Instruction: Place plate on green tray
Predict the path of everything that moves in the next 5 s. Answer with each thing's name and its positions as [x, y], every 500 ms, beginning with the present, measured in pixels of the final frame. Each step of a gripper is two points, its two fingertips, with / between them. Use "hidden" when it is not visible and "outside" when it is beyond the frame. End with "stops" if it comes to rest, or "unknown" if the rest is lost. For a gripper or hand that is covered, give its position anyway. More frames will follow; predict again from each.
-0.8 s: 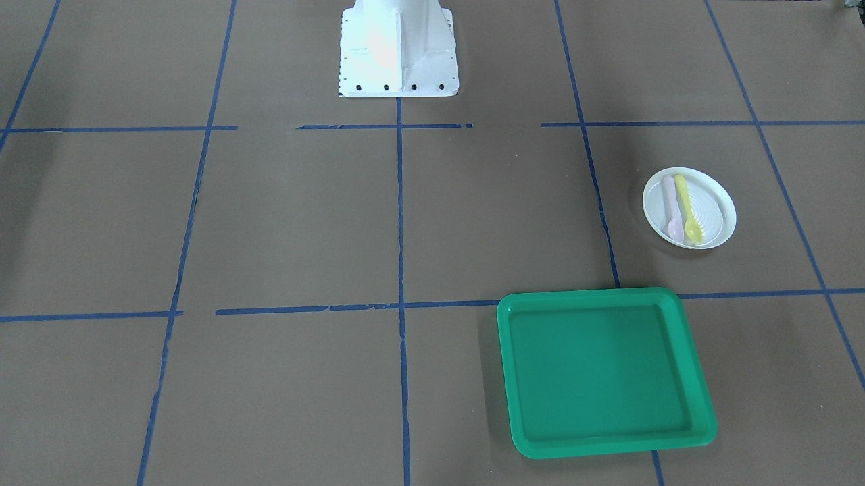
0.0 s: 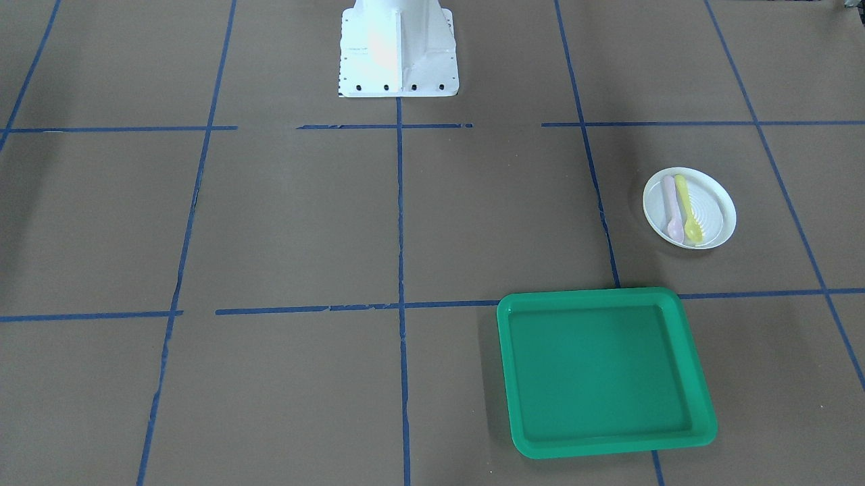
white round plate: [689, 208] [689, 208] [689, 208] [689, 208] [689, 208] [677, 219] [653, 239] [633, 275] [619, 342] [609, 367] [601, 371]
yellow plastic spoon: [688, 211] [688, 211] [688, 211] [688, 211] [688, 211] [675, 222] [653, 243] [633, 279] [619, 345] [609, 370] [603, 374]
pink plastic spoon: [672, 209] [672, 209] [672, 209] [672, 209] [672, 209] [659, 222] [635, 244] [615, 283] [603, 353] [594, 379] [588, 383]
robot's left gripper: outside outside/[851, 190] [807, 209]/[764, 205] [758, 207]/[719, 206] [744, 210]/[715, 209] [725, 211]/[724, 210] [704, 213]/[703, 212] [670, 269]/[669, 269] [658, 328]/[657, 329] [643, 341]/[642, 342] [674, 308]/[649, 318]

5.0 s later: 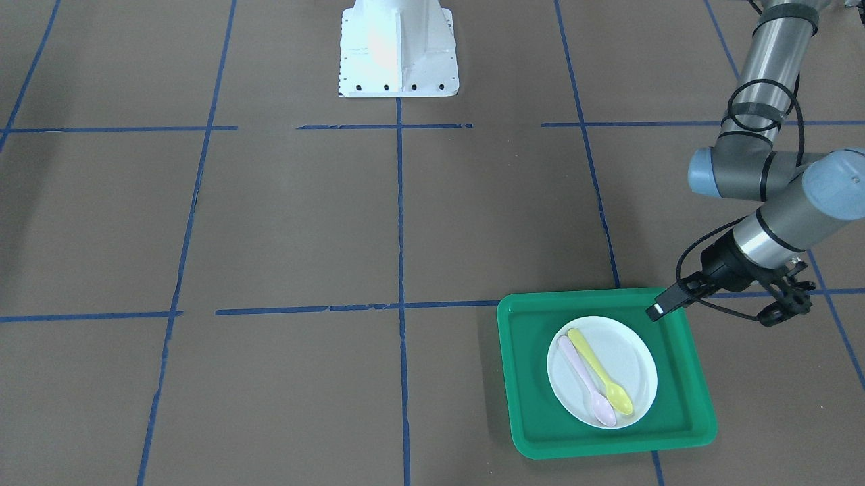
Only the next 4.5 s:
robot's left gripper: [674, 308]/[649, 318] [775, 265]/[738, 261] outside outside outside outside outside outside outside outside

